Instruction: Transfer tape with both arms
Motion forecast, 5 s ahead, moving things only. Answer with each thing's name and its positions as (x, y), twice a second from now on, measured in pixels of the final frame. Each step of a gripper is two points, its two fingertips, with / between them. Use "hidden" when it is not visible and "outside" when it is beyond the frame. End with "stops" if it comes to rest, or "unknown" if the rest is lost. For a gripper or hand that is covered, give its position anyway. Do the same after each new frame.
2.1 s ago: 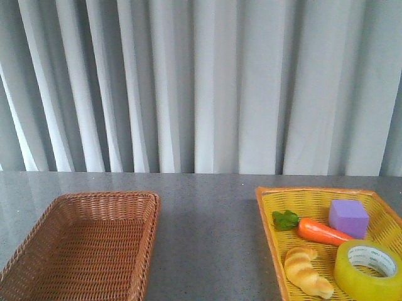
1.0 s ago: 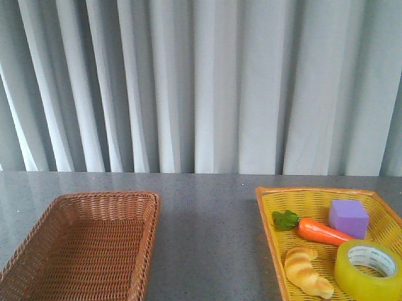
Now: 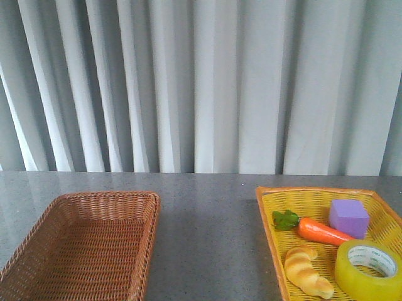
yellow tape roll: (369, 271) (369, 271) (369, 271) (369, 271) (369, 271) (369, 271) (369, 271) (369, 271) (370, 264) (375, 247) (317, 248)
robot's right gripper: outside outside outside outside outside (401, 250)/outside (401, 261)/outside (389, 264)/outside (388, 267)/outside (397, 255)/outside (333, 188)/(344, 186)

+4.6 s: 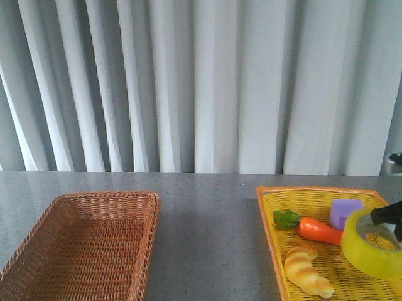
yellow tape roll: (376, 244) (303, 249) (229, 255) (213, 264) (233, 273) (237, 273) stops
robot's left gripper: outside outside outside outside outside outside outside (50, 237)/(81, 262) (185, 222)/(208, 246) (206, 225)/(225, 242) (213, 252)/(231, 267)
robot's right gripper: outside (301, 185)/(310, 182) (215, 220)/(223, 214) (220, 252)/(227, 245) (218, 240)/(233, 227) (282, 217)/(302, 205) outside outside stops

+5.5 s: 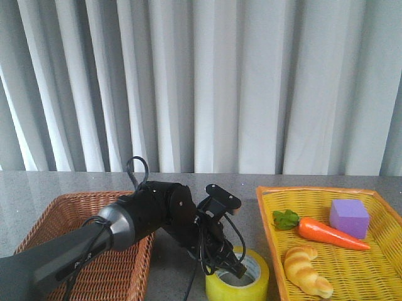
yellow tape roll: (237, 277) (204, 229) (158, 222) (104, 240) (94, 254) (95, 262) stops
robot's left gripper: (222, 259)/(230, 265) (205, 216)/(212, 223) (95, 165)/(104, 170) (73, 222)/(83, 226) (78, 243)/(87, 247) (60, 227)/(84, 236) outside/(22, 219) outside outside outside outside

